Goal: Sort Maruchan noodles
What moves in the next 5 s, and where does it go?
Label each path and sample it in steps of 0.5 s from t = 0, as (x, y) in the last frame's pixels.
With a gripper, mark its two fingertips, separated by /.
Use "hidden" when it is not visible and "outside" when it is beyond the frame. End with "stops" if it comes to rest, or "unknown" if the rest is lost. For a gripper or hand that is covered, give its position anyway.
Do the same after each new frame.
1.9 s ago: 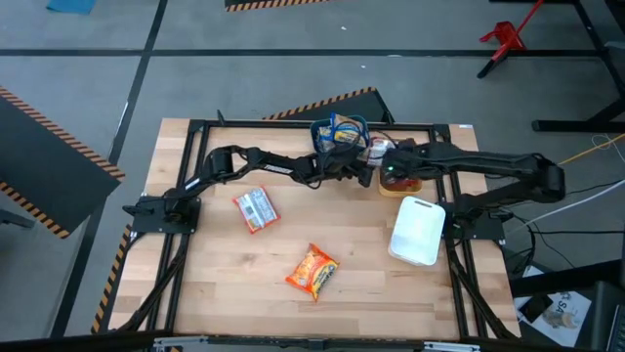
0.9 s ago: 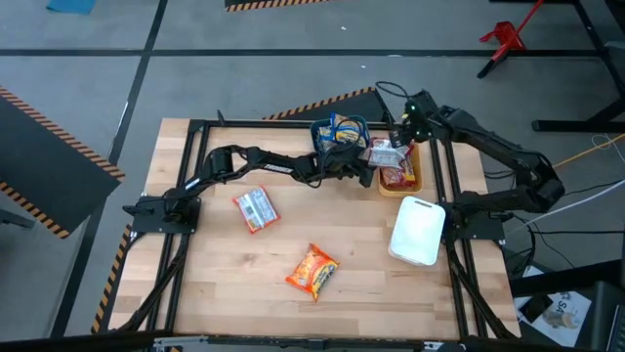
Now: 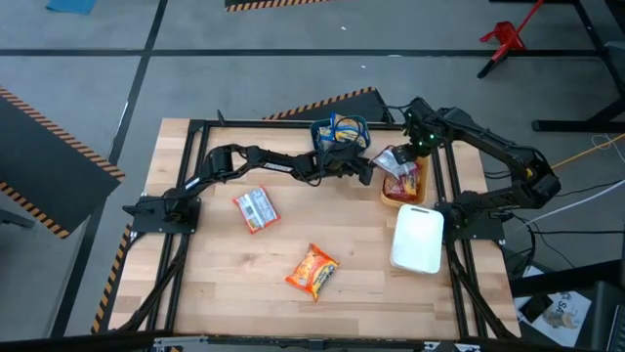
dark red noodle packet with white label: (394, 162) (394, 164) (382, 168) (369, 171) (371, 171) (370, 172) (371, 173) (371, 173) (382, 170) (400, 166) (407, 170)
robot's left gripper: (370, 161)/(376, 165) (369, 158)/(375, 162) (373, 157)/(379, 162) (348, 167)/(353, 174) (331, 175)/(334, 183) (328, 179)/(331, 188) (316, 182)/(319, 191) (308, 182)/(311, 191) (307, 184)/(309, 193) (311, 184)/(313, 193) (314, 186)/(316, 195)
robot's right gripper: (406, 160)/(411, 158) (414, 165)/(415, 165) (404, 164)/(405, 163) (380, 177)/(388, 163) (369, 195)/(367, 179) (366, 189)/(364, 173) (367, 186)/(365, 176) (365, 185)/(365, 184) (374, 169)/(374, 169) (409, 150)/(409, 150) (416, 171)/(416, 171)

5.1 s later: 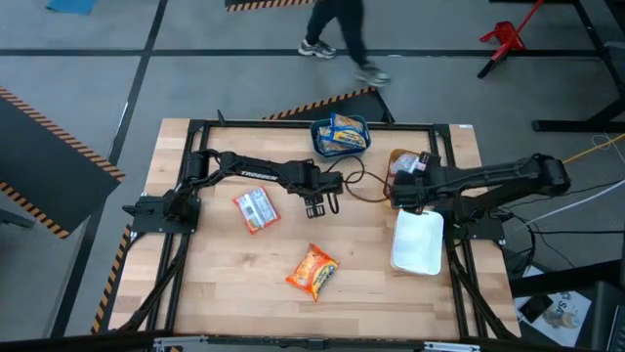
orange noodle packet with white label: (256, 209) (256, 209) (256, 209) (256, 209) hidden (257, 208) (271, 212) (295, 223) (305, 227) stops
robot's left gripper: (314, 186)/(316, 195) (314, 185)/(316, 194) (313, 185)/(315, 194) (309, 179)/(312, 189) (272, 210)/(274, 221) (244, 196)/(251, 207) (248, 200)/(255, 209) (276, 220)/(283, 229) (281, 221)/(287, 230) stops
robot's right gripper: (414, 176)/(414, 176) (412, 194)/(412, 193) (415, 191)/(417, 181) (411, 197)/(413, 181) (372, 220)/(374, 201) (359, 230)/(360, 211) (354, 234)/(355, 215) (335, 237)/(335, 218) (328, 232)/(328, 215) (324, 231)/(323, 215) (323, 231)/(322, 220)

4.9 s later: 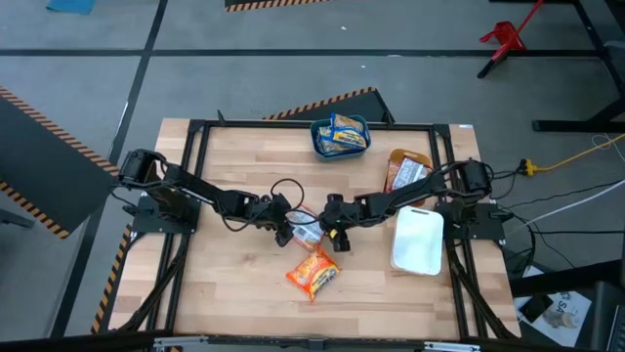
orange noodle packet with white label: (305, 227) (305, 224) (321, 208) (366, 199) (405, 214) (419, 230) (426, 237) (422, 240) (419, 242) stops
robot's left gripper: (285, 221)/(291, 230) (286, 222)/(292, 231) (290, 214)/(295, 222) (290, 203)/(295, 212) (290, 202)/(295, 211) (290, 201)/(295, 210) (289, 198)/(295, 207) (289, 197)/(295, 206) (289, 197)/(295, 206) (290, 203)/(295, 212) (280, 256)/(281, 267)
robot's right gripper: (324, 233)/(323, 219) (322, 224)/(322, 223) (334, 204)/(334, 203) (379, 198)/(379, 198) (416, 216)/(416, 216) (442, 234)/(442, 234) (448, 239)/(448, 239) (436, 239)/(437, 238) (425, 256)/(430, 252) (406, 271)/(412, 259) (369, 278)/(369, 262)

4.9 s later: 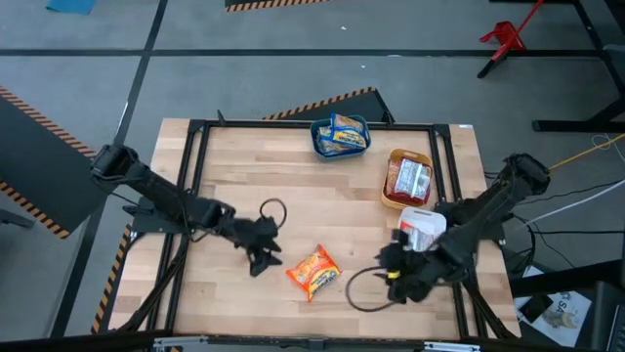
orange and yellow noodle packet: (313, 273) (313, 273) (315, 272) (316, 272) (316, 271) (322, 267) (350, 254) (360, 254) (365, 253) (371, 250) (379, 251)
robot's left gripper: (282, 251)/(282, 262) (282, 268)/(284, 280) (290, 266)/(293, 277) (295, 266)/(298, 276) (296, 264)/(299, 275) (302, 267)/(303, 276) (305, 257)/(307, 268) (308, 249)/(310, 260) (313, 233)/(317, 243) stops
robot's right gripper: (376, 273)/(378, 259) (348, 281)/(346, 260) (339, 279)/(338, 258) (333, 273)/(333, 258) (332, 267)/(332, 267) (338, 261)/(338, 261) (366, 242)/(366, 242) (383, 249)/(384, 247) (348, 265)/(350, 242) (347, 262)/(348, 241) (347, 252)/(347, 251)

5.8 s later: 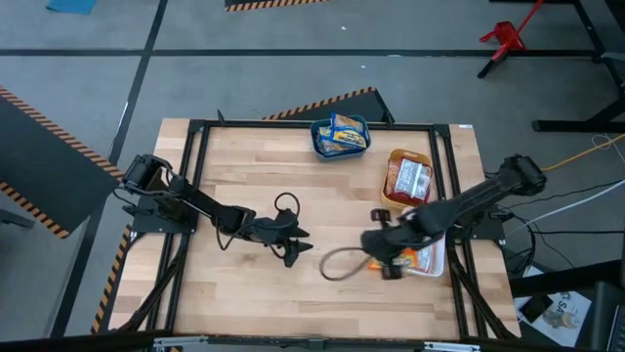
orange and yellow noodle packet: (393, 252) (419, 239) (422, 236) (421, 237) (420, 239) (420, 241) (419, 244) stops
robot's left gripper: (310, 236)/(313, 246) (310, 232)/(313, 243) (309, 230)/(313, 241) (309, 230)/(313, 240) (309, 230)/(313, 240) (308, 230)/(313, 240) (308, 230)/(313, 240) (308, 230)/(313, 240) (308, 229)/(313, 239) (314, 229)/(318, 238) (309, 240)/(300, 249)
robot's right gripper: (366, 250)/(366, 250) (415, 249)/(415, 248) (414, 252)/(413, 251) (412, 253)/(411, 252) (412, 254)/(410, 253) (413, 260)/(409, 258) (415, 257)/(403, 249) (418, 245)/(416, 237) (411, 242)/(411, 241) (414, 234)/(414, 234) (429, 209)/(429, 209)

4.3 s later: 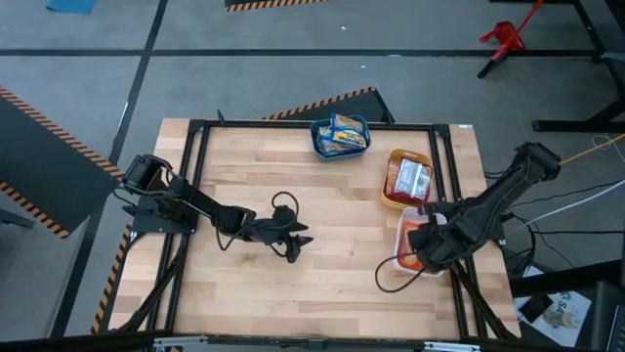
robot's left gripper: (309, 229)/(313, 239) (322, 235)/(321, 244) (286, 217)/(273, 228) (269, 183)/(265, 195) (245, 179)/(242, 188) (246, 185)/(243, 194) (247, 185)/(245, 195) stops
robot's right gripper: (417, 237)/(417, 236) (416, 223)/(415, 222) (480, 192)/(480, 192) (463, 191)/(462, 190) (459, 197)/(459, 197) (441, 244)/(441, 244) (423, 249)/(422, 248) (419, 236)/(419, 236) (400, 223)/(400, 223) (399, 226)/(398, 225) (392, 208)/(392, 207)

